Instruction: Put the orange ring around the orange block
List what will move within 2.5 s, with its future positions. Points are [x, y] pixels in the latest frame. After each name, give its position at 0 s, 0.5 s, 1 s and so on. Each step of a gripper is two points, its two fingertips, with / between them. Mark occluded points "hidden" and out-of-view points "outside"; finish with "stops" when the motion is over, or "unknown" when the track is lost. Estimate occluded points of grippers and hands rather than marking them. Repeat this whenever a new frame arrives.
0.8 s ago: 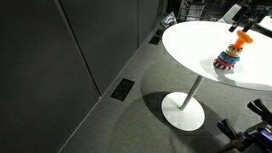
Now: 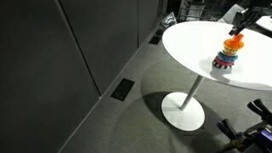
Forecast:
gripper: [235, 35]/[230, 35] [236, 33]/[231, 33] [256, 25]/[243, 27] outside/[266, 15] outside outside

